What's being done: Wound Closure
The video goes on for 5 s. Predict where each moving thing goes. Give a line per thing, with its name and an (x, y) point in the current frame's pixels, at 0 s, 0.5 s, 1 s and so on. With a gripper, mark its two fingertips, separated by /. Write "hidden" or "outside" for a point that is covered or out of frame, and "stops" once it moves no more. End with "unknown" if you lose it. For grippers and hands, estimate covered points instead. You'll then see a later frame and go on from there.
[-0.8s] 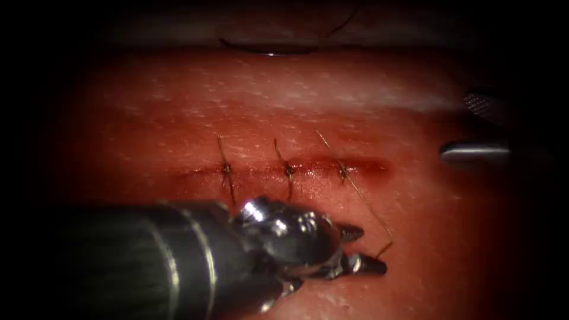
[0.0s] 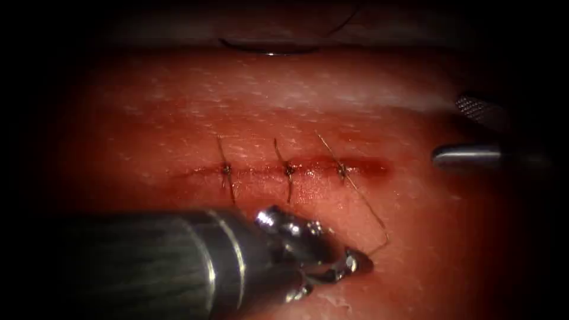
thin suture thread end: (380, 231) (339, 191) (313, 176) (311, 177) (309, 178) (226, 131) (142, 84) (136, 126) (104, 140) (98, 143) hidden
left gripper: (371, 263)/(373, 268) (330, 211)/(330, 215) (299, 185)/(298, 189) (305, 186)/(304, 191) (311, 188)/(310, 192) (214, 147)/(213, 151) (117, 106)/(116, 109) (109, 139)/(108, 144) outside outside (239, 155)/(236, 229)
right gripper: (456, 101)/(432, 156) (387, 138)/(379, 211) (341, 137)/(334, 200) (310, 136)/(302, 198) (279, 136)/(270, 196) (325, 129)/(317, 193) (372, 122)/(365, 189) (440, 111)/(428, 177) (439, 115)/(426, 180) (437, 118)/(424, 183) (419, 110)/(405, 185)

